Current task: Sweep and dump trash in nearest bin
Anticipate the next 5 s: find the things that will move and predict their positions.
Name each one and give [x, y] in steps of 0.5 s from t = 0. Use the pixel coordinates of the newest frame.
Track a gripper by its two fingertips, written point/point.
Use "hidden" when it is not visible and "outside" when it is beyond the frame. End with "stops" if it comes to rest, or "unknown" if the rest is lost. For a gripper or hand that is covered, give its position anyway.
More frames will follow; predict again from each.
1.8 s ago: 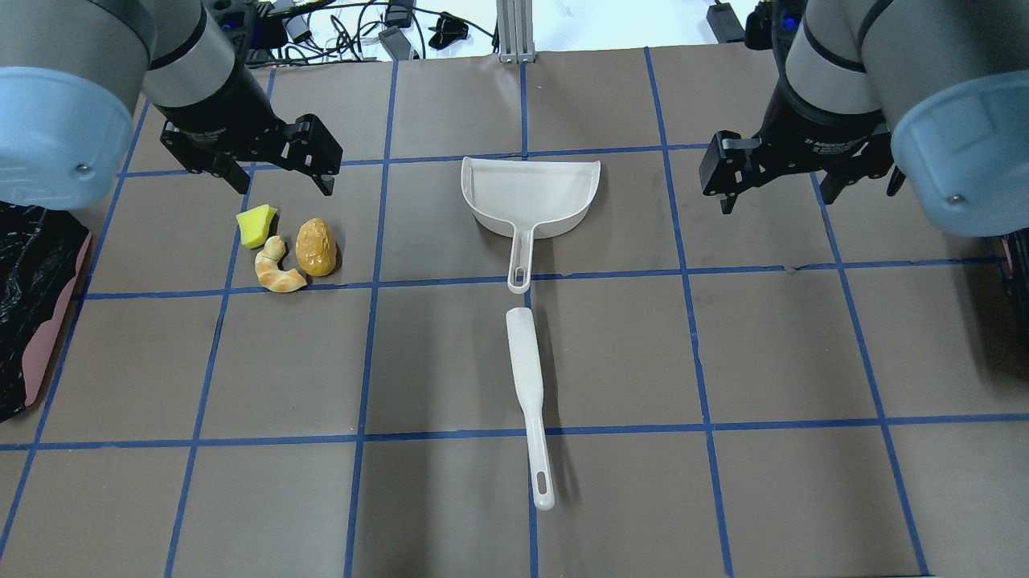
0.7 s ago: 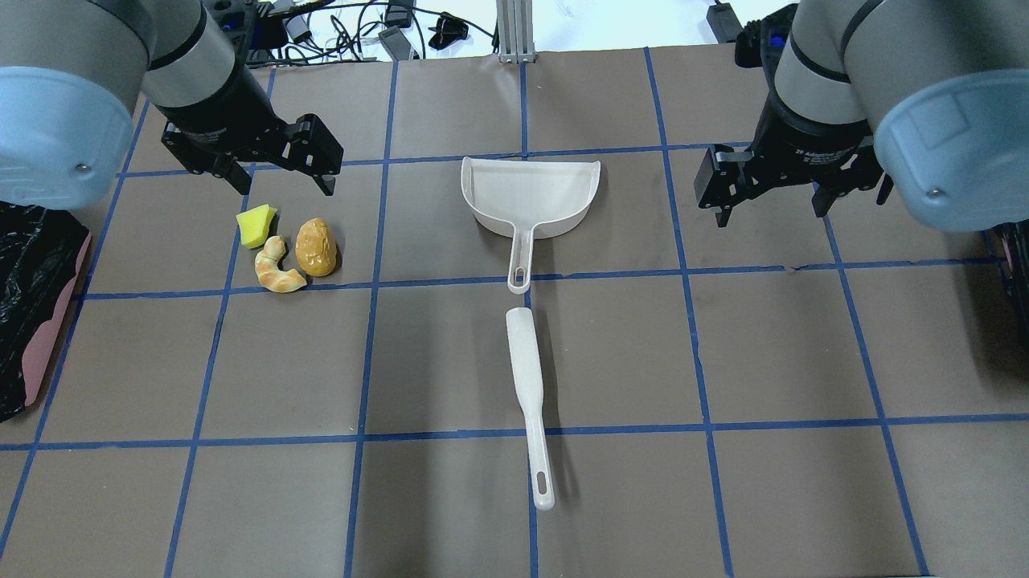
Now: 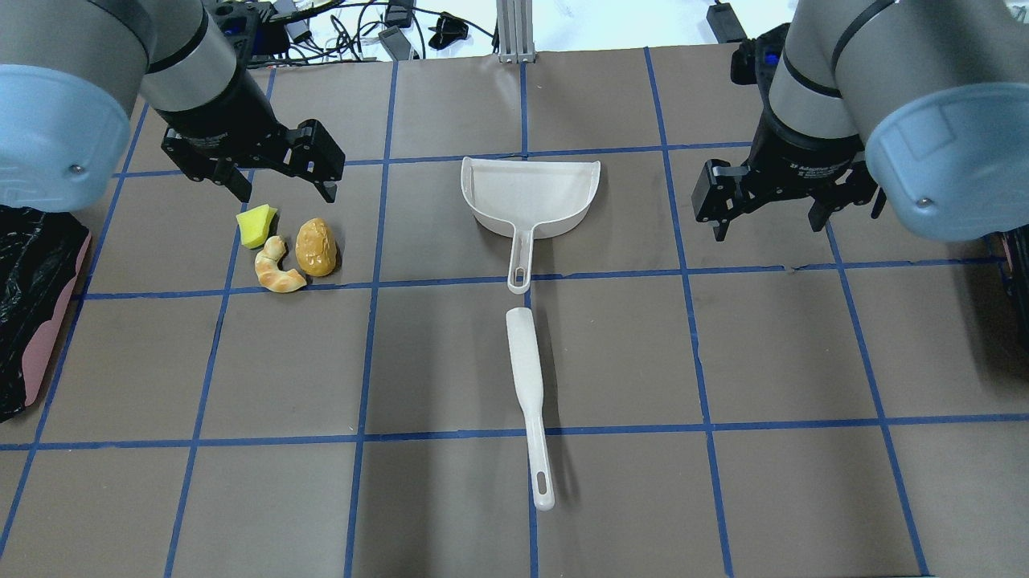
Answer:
white dustpan: [529, 207] [529, 207] [529, 207] [529, 207] [529, 207] [529, 207] [529, 207] [529, 207] [532, 203] [547, 186] [563, 169]
robot's left gripper: [255, 198]/[333, 197] [251, 194]/[328, 193] [262, 154]/[333, 151] [323, 130]/[388, 127] [424, 153]/[484, 154] [480, 189]/[535, 197] [492, 224]/[547, 235] [503, 248]/[552, 260] [505, 259]/[550, 270] [517, 266]/[537, 271] [498, 223]/[518, 230]
robot's right gripper: [721, 233]/[810, 225] [683, 252]/[768, 247] [593, 296]/[672, 293] [542, 366]/[617, 359] [502, 408]/[569, 397] [512, 434]/[570, 424] [518, 446]/[570, 438] [524, 452]/[562, 446] [527, 454]/[555, 451] [527, 460]/[553, 457] [528, 457]/[547, 455]

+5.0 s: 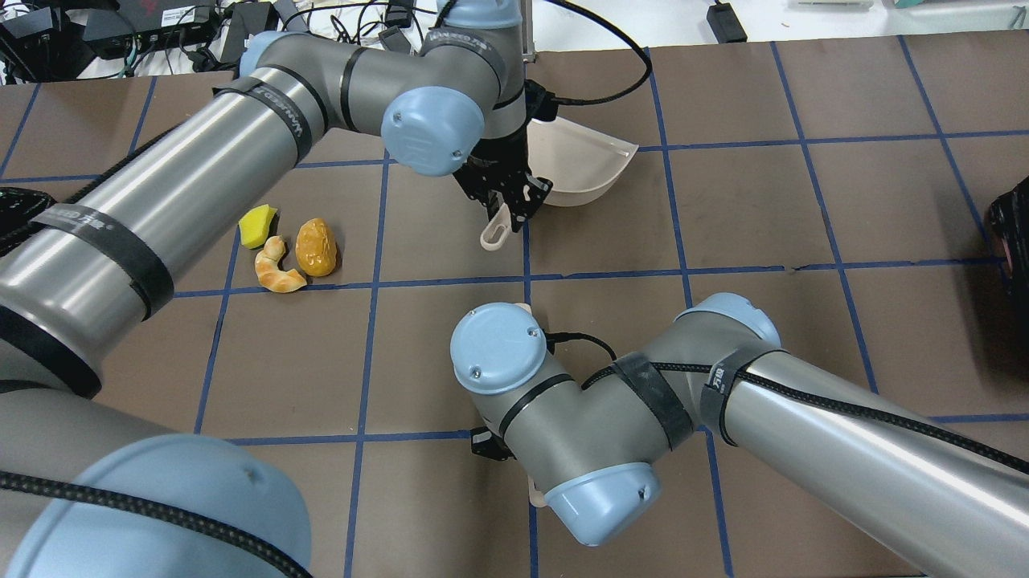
white dustpan: [563, 169] [424, 93] [276, 123] [172, 167] [151, 205] [155, 227] [167, 232] stops
white hand brush: [527, 401] [524, 387] [503, 344] [466, 282] [423, 236] [378, 222] [348, 233] [329, 252] [306, 260] [281, 265] [245, 265]
robot's left gripper: [497, 222]/[517, 229] [350, 147]/[367, 156] [162, 154]/[171, 167] [45, 182]/[46, 199] [33, 202]/[28, 219] [45, 213]/[40, 229] [62, 214]/[55, 230] [72, 213]/[64, 228] stops
robot's right gripper: [528, 457]/[547, 455] [525, 444]/[544, 442] [506, 408]/[526, 405] [466, 346]/[486, 343] [426, 297]/[444, 295] [376, 278]/[394, 277] [334, 288]/[352, 289] [316, 309]/[333, 310] [297, 329]/[314, 330] [266, 326]/[283, 328] [224, 317]/[242, 321]

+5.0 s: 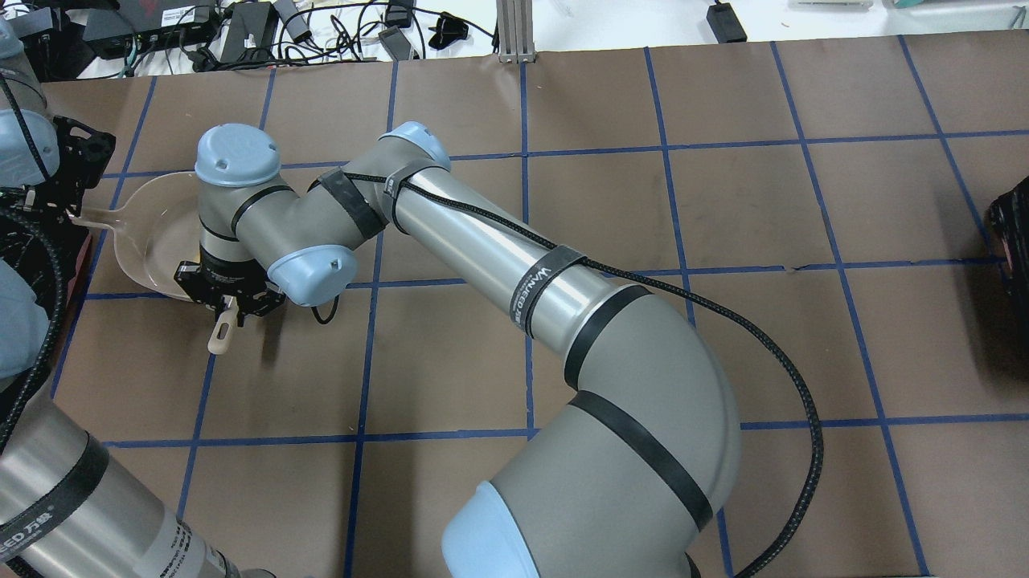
white dustpan: [172, 236] [172, 236] [172, 236] [175, 237] [178, 236] [178, 226] [172, 210] [93, 202] hidden hidden hidden
white hand brush: [244, 265] [210, 259] [191, 262] [183, 245] [204, 206] [289, 154] [392, 151] [481, 208] [495, 296] [510, 364] [523, 392]
yellow sponge piece: hidden hidden hidden hidden hidden [174, 199] [171, 190] [90, 185] hidden hidden hidden
golden oval bread roll: hidden hidden hidden hidden hidden [197, 218] [194, 204] [117, 194] hidden hidden hidden
small croissant: hidden hidden hidden hidden [178, 270] [178, 262] [179, 254] [106, 249] hidden hidden hidden
robot's left gripper: [76, 213]/[68, 228] [76, 212]/[68, 228] [77, 213]/[69, 229] [81, 216]/[73, 231] [85, 213]/[77, 229] [66, 196]/[57, 213] [70, 207]/[63, 224] outside outside outside outside
robot's right gripper: [224, 317]/[242, 321] [188, 308]/[207, 312] [170, 315]/[189, 320] [146, 310]/[166, 315] [175, 261]/[196, 267] [267, 195]/[289, 202] [381, 216]/[402, 219] [479, 279]/[498, 280] [506, 364]/[526, 364] [504, 425]/[523, 424] [522, 448]/[540, 446]

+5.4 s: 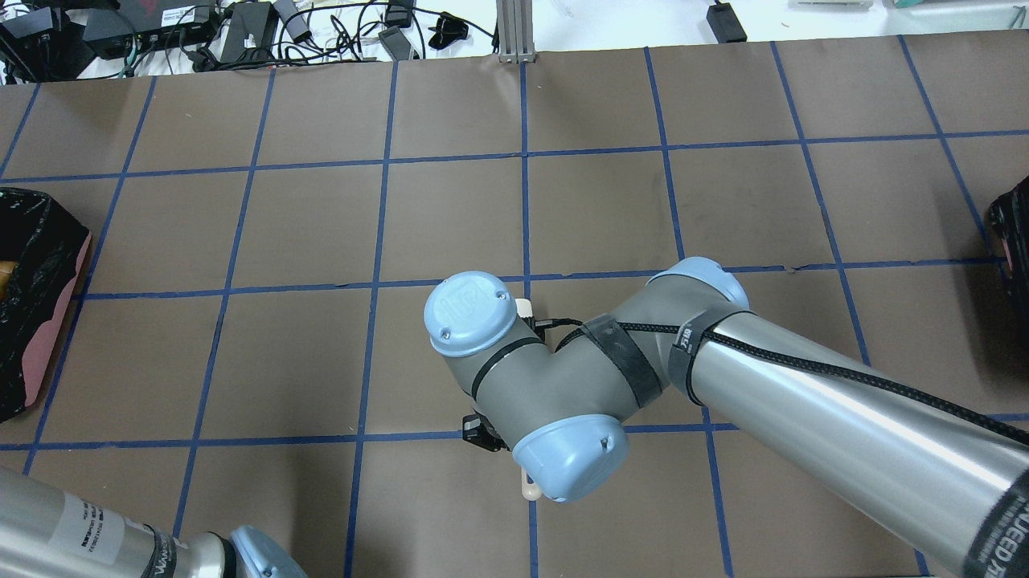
white dustpan: hidden hidden hidden hidden [10, 88] [61, 74] [153, 49] [295, 63] [419, 112] [490, 170] [530, 203]
yellow sponge piece: hidden [10, 268] [21, 242] [21, 242] [21, 242] [21, 242] [21, 242] [21, 242] [21, 242] hidden hidden
robot's left gripper: outside outside outside outside outside outside [9, 68]/[26, 89] [209, 116]/[231, 128] [380, 192]/[403, 195] [444, 240]/[466, 242] [487, 268]/[509, 270]
robot's right gripper: [524, 452]/[543, 450] [524, 453]/[543, 451] [528, 460]/[548, 458] [506, 458]/[568, 452] [482, 420]/[550, 414] [488, 330]/[567, 317] [581, 225]/[671, 204] [665, 157]/[758, 141] [687, 156]/[774, 141] [699, 164]/[784, 146] [675, 186]/[759, 172]

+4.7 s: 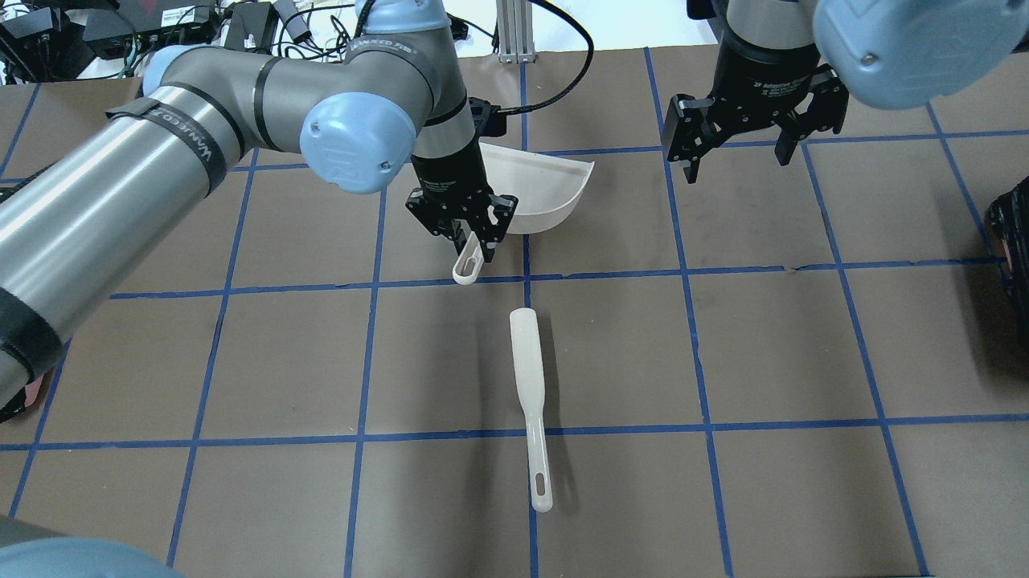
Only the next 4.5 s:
white dustpan: [523, 196] [537, 209] [546, 219] [546, 221] [544, 223] [539, 228] stops
robot's left gripper: [468, 255]/[490, 258] [501, 274]/[524, 275] [517, 279]/[538, 278] [517, 278]/[538, 278] [516, 282]/[538, 281] [517, 284]/[540, 283] [493, 270]/[553, 265] [447, 239]/[508, 231] [339, 191]/[406, 187] [249, 169]/[323, 165]
robot's right gripper: [692, 175]/[777, 159] [653, 185]/[736, 172] [634, 178]/[716, 168] [639, 176]/[721, 165] [639, 178]/[721, 167] stops

